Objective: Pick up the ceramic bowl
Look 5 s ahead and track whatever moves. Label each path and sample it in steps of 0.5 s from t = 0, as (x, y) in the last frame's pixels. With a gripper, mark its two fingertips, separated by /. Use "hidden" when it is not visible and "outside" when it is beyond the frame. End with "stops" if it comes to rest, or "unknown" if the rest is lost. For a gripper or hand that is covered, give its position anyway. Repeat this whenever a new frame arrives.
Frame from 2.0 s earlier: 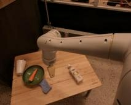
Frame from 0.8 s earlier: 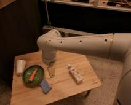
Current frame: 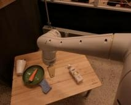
robot's right gripper: (51, 76)/(43, 62) (50, 73)/(44, 59) (52, 67)/(55, 50) (52, 66)/(57, 49) (52, 64)/(62, 48) (56, 63)/(71, 51) (57, 61)/(72, 51) (61, 63)/(76, 56) (61, 62)/(77, 57) (58, 58)/(73, 59) (48, 57)/(63, 60)

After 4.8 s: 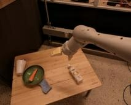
robot's right gripper: (51, 56)/(66, 59) (44, 58)/(59, 61) (37, 60)/(52, 62) (34, 62)/(49, 64) (34, 64)/(48, 66) (34, 67)/(48, 68) (33, 71)/(47, 71) (33, 74)/(44, 73) (36, 73)/(46, 73) (40, 71)/(49, 71) (38, 72)/(48, 72)

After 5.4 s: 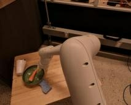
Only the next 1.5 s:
robot's right gripper: (36, 72)/(46, 72) (34, 75)/(44, 75) (38, 76)/(42, 76) (41, 73)/(42, 73)

